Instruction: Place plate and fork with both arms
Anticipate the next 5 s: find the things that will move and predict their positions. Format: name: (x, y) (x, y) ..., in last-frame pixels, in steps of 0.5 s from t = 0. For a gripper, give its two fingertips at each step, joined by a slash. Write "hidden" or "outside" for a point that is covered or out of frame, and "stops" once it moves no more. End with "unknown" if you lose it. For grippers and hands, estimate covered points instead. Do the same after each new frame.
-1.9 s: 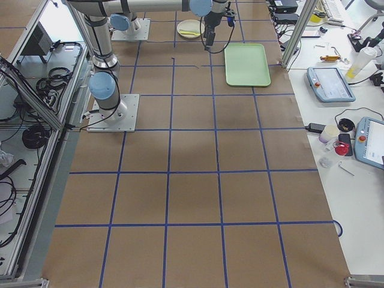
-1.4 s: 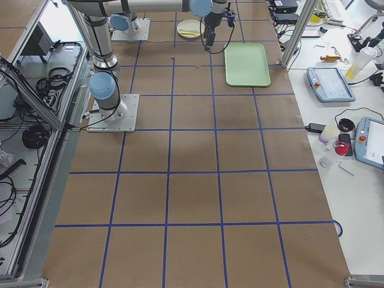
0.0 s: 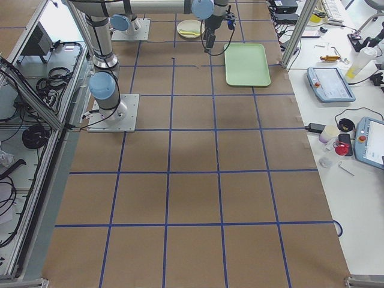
white round plate: (191, 29) (191, 29) (191, 29) (191, 29) (191, 29) (191, 29) (191, 29) (191, 29) (191, 29) (195, 27) (198, 25)
yellow plastic fork: (190, 33) (190, 33) (190, 33) (190, 33) (190, 33) (190, 33) (190, 33) (190, 33) (190, 33) (194, 31) (197, 29)
pale green spoon: (190, 31) (190, 31) (190, 31) (190, 31) (190, 31) (190, 31) (190, 31) (190, 31) (190, 30) (193, 29) (197, 27)
robot's left gripper: (207, 1)/(208, 9) (206, 2)/(208, 10) (207, 1)/(208, 10) (207, 0)/(209, 8) (206, 3)/(207, 11) (203, 2)/(203, 9) (197, 6)/(197, 11) (190, 14)/(190, 19) (188, 20)/(188, 23) (190, 22)/(190, 23) (198, 16)/(198, 16)
robot's right gripper: (205, 41)/(206, 52) (204, 41)/(205, 52) (203, 44)/(204, 55) (202, 46)/(203, 57) (202, 46)/(203, 57) (202, 46)/(203, 58) (200, 48)/(201, 59) stops

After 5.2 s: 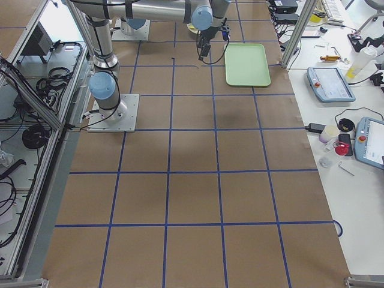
white round plate: (200, 24) hidden (232, 32) (241, 42) (244, 49) (244, 55) (244, 60) stops
yellow plastic fork: (199, 29) hidden (231, 38) (240, 48) (244, 55) (244, 60) (244, 65) stops
pale green spoon: (198, 26) hidden (230, 35) (239, 45) (242, 52) (242, 57) (242, 62) stops
robot's left gripper: (200, 15)/(200, 15) (208, 11)/(208, 11) (223, 22)/(223, 23) (236, 35)/(236, 35) (239, 47)/(239, 47) (238, 50)/(239, 51) (238, 36)/(242, 39) (229, 13)/(230, 18) (222, 9)/(222, 15) (221, 10)/(221, 16) (219, 12)/(219, 18)
robot's right gripper: (199, 48)/(200, 60) (199, 48)/(200, 59) (199, 47)/(200, 59) (198, 47)/(199, 58) (198, 46)/(199, 57) (198, 46)/(200, 57) (212, 48)/(214, 59) (236, 52)/(238, 64) (246, 54)/(246, 62) stops

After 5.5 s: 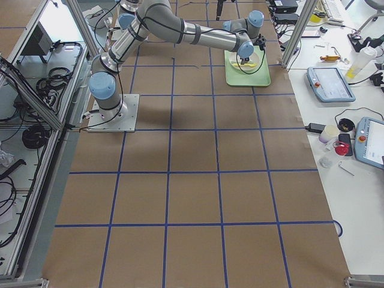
yellow plastic fork: (244, 65) (244, 65) (244, 65) (244, 65) (244, 65) (244, 65) (244, 65) (244, 65) (244, 64) (245, 62) (251, 60)
robot's right gripper: (241, 59)/(242, 64) (239, 61)/(240, 66) (237, 63)/(237, 67) (235, 64)/(235, 67) (235, 63)/(236, 67) (235, 63)/(236, 67) (235, 62)/(236, 67) (235, 62)/(236, 68) (236, 64)/(237, 67) (237, 63)/(237, 64) (242, 56)/(242, 57)

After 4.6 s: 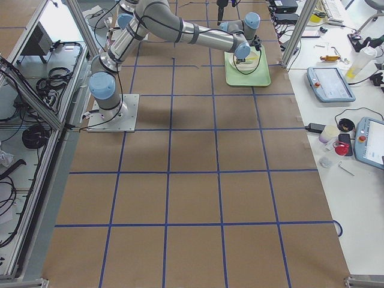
yellow plastic fork: (245, 61) (254, 60) (259, 62) (255, 69) (252, 76) (253, 79) stops
robot's left gripper: (218, 18)/(218, 25) (218, 18)/(218, 25) (218, 18)/(218, 25) (218, 18)/(218, 25) (219, 19)/(219, 26) (219, 20)/(219, 27) (219, 18)/(219, 25) (217, 8)/(217, 16) (210, 0)/(211, 9) outside/(207, 3) outside/(208, 8)
robot's right gripper: (237, 62)/(238, 63) (245, 56)/(245, 57) (246, 66)/(246, 67) (240, 69)/(240, 70) (242, 73)/(242, 74) (245, 75)/(245, 76) (243, 68)/(245, 78) (237, 64)/(239, 77) (225, 53)/(228, 65) (216, 43)/(219, 55) (210, 47)/(213, 58)

